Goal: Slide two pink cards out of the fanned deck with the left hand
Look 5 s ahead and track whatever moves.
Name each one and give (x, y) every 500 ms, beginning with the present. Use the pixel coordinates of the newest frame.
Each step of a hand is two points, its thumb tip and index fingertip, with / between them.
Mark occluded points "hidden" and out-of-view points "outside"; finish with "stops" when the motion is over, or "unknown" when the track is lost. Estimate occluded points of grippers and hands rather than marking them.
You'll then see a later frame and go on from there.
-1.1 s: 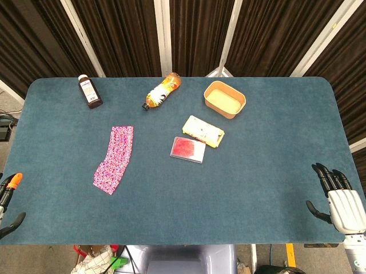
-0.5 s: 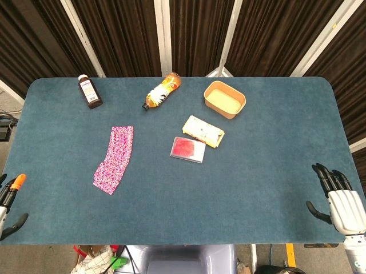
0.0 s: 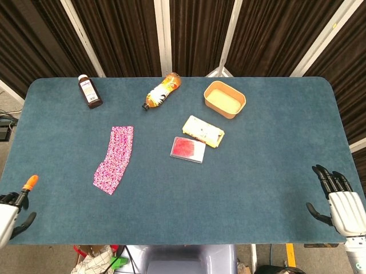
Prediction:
pink patterned card: (106, 183) (106, 183) (106, 183) (106, 183) (106, 183) (105, 186) (97, 192) (90, 201) (87, 206) stops
left robot hand: (35, 213)/(37, 176) (60, 207)/(74, 181) (76, 204)/(90, 181) (86, 201)/(100, 181) (90, 202)/(102, 183) (90, 204)/(101, 186) (83, 210)/(94, 193) (77, 218)/(87, 201) (77, 219)/(89, 199) (85, 208)/(97, 187) (92, 199)/(104, 180)
right robot hand: (307, 203)/(312, 167) (308, 204)/(314, 167) (310, 203)/(316, 166) (311, 202)/(318, 166) stops

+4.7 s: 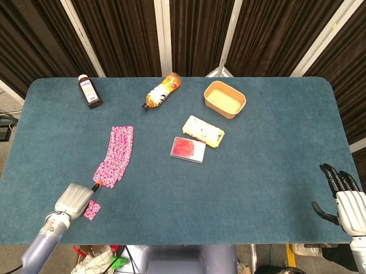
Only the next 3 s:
pink patterned card with white corner: (106, 178) (106, 178) (97, 178) (83, 177) (67, 180) stops
left robot hand: (89, 201)/(101, 182) (95, 197)/(106, 179) (88, 199)/(98, 180) (74, 199)/(83, 179) (59, 201)/(66, 182) (65, 201)/(75, 173) (43, 224)/(45, 179)

